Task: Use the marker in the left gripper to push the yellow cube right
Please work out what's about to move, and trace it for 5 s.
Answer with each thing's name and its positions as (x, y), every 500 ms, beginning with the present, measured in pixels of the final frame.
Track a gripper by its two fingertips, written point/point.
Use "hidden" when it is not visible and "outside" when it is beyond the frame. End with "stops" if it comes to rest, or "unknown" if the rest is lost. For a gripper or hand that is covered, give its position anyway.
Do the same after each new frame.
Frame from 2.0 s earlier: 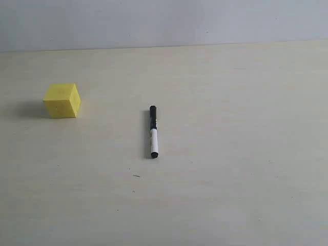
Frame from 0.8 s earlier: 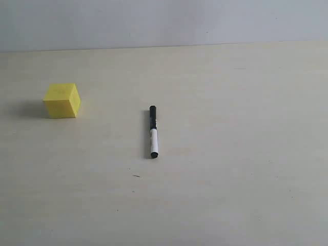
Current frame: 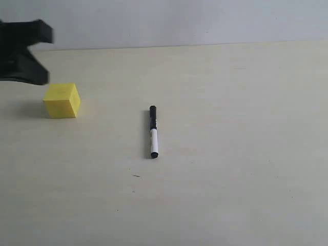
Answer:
black and white marker: (154, 132) (154, 132) (154, 132) (154, 132) (154, 132) (138, 97) (115, 45) hidden (1, 76) (3, 90) (6, 104)
robot's left gripper: (43, 81)/(43, 80) (144, 109)/(144, 110) (141, 133)/(164, 137) (144, 140)/(167, 143) (144, 144)/(167, 147) (149, 137)/(159, 139) (16, 40)/(30, 46) outside outside outside outside

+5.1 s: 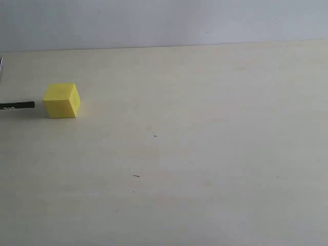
yellow cube: (62, 100) (81, 99) (99, 99) (116, 99) (130, 97) (143, 93) (145, 93) (145, 93) (161, 94) (177, 95) (190, 94)
black and white marker: (6, 107) (32, 103) (52, 102) (63, 106) (73, 102) (82, 94) (88, 90) (95, 84) (114, 90) (134, 97) (148, 99)
robot's left gripper: outside (4, 104)/(2, 111) (24, 97)/(22, 105) (62, 104)/(60, 111) (74, 100)/(72, 107) (71, 93)/(70, 100) (71, 89)/(71, 96) (83, 81)/(82, 89) (97, 89)/(96, 97) (99, 93)/(98, 100) (134, 96)/(133, 104)

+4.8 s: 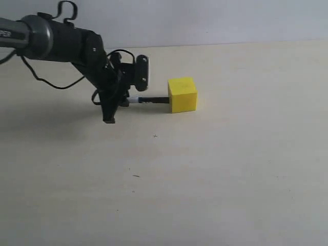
yellow cube: (182, 95) (200, 93) (212, 92) (218, 93) (226, 93) (227, 92) stops
black and white marker: (141, 100) (159, 98) (167, 95) (167, 96) (168, 101) (158, 103) (147, 104) (149, 112) (151, 121) (153, 128) (153, 128)
robot's left gripper: (127, 98)/(126, 106) (122, 98)/(122, 105) (143, 100)/(143, 107) (172, 100)/(172, 108) (159, 95)/(160, 102) (163, 94)/(164, 102) (131, 108)/(135, 114) (121, 132)/(129, 135) (149, 135)/(159, 132) (154, 145)/(163, 143) (153, 145)/(163, 143)

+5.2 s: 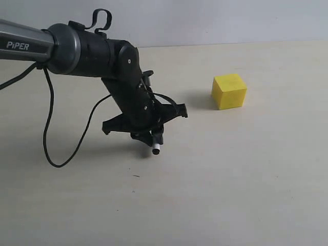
black and white marker: (153, 128) (154, 129) (159, 131) stops
robot's left gripper: (153, 145)/(163, 143) (153, 145)/(163, 143) (149, 142)/(165, 138) (154, 76)/(165, 76) (67, 87)/(67, 87) (21, 88)/(22, 88) (22, 90)/(22, 90) outside outside stops

